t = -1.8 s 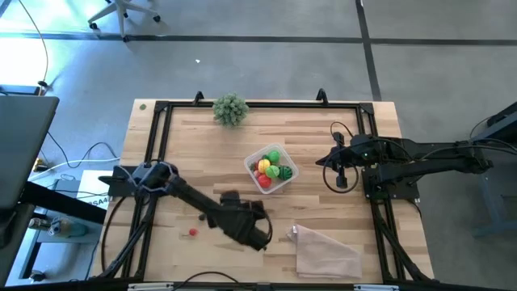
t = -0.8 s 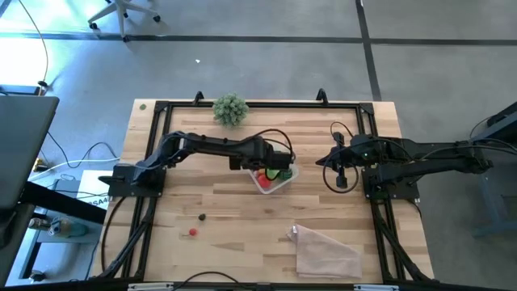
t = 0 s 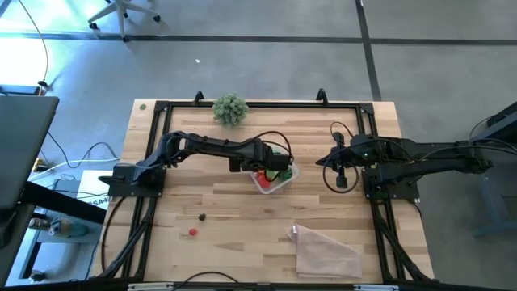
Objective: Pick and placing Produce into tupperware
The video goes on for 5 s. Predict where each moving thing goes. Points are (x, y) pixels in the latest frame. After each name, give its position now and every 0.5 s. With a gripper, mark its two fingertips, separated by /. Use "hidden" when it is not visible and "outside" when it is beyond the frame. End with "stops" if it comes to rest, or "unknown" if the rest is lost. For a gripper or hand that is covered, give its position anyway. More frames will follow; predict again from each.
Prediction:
robot's left gripper: (252, 162)/(259, 162) (252, 163)/(260, 162) (252, 163)/(260, 162) (252, 163)/(260, 162) (252, 163)/(260, 162) (250, 163)/(262, 162) (231, 173)/(243, 178) (214, 185)/(221, 191) (200, 206)/(203, 208) (198, 209)/(198, 209) (200, 213)/(201, 213)

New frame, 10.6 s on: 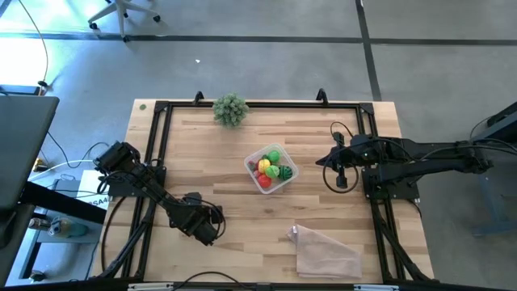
robot's left gripper: (201, 215)/(206, 215) (212, 202)/(217, 202) (249, 170)/(255, 170) (259, 162)/(265, 163) (254, 163)/(260, 163) (254, 162)/(261, 162) (254, 160)/(265, 161) (240, 177)/(252, 178) (212, 199)/(225, 200) (183, 223)/(196, 219) (185, 233)/(197, 228)

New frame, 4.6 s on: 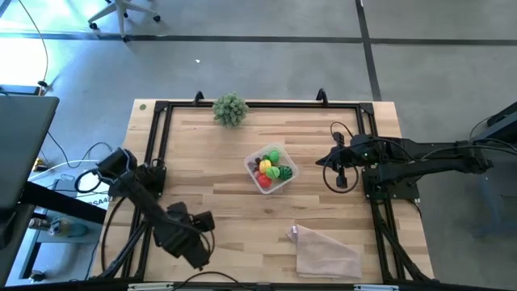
robot's left gripper: (182, 226)/(195, 222) (186, 232)/(198, 228) (188, 231)/(199, 229) (189, 231)/(200, 230) (189, 232)/(197, 231) (189, 232)/(195, 231) (190, 232)/(196, 231) (199, 225)/(206, 223) (215, 209)/(222, 208) (221, 225)/(228, 223) (217, 231)/(226, 228)

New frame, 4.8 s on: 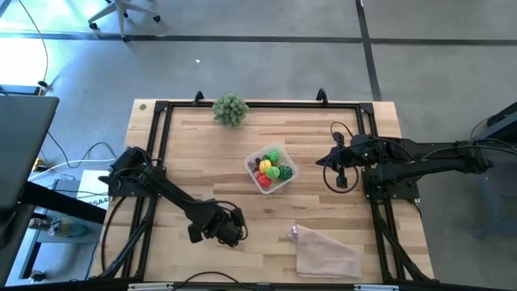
robot's left gripper: (218, 229)/(225, 227) (216, 230)/(229, 225) (218, 228)/(231, 223) (217, 229)/(230, 224) (215, 233)/(229, 227) (216, 231)/(228, 226) (219, 230)/(224, 227) (219, 229)/(225, 227) (219, 229)/(225, 226) (222, 225)/(227, 223) (233, 198)/(239, 196)

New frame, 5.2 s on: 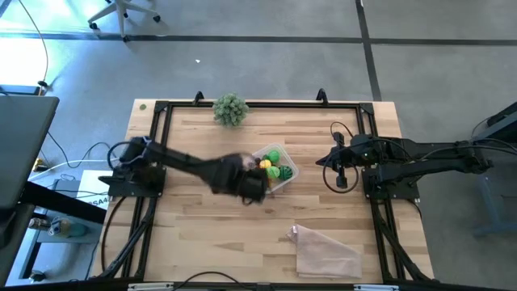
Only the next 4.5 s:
robot's left gripper: (243, 180)/(248, 179) (255, 161)/(260, 161) (255, 162)/(260, 162) (253, 162)/(262, 162) (252, 157)/(261, 158) (242, 151)/(248, 156) (237, 152)/(239, 155) (229, 149)/(229, 149) (212, 142)/(212, 142) (194, 158)/(193, 158)

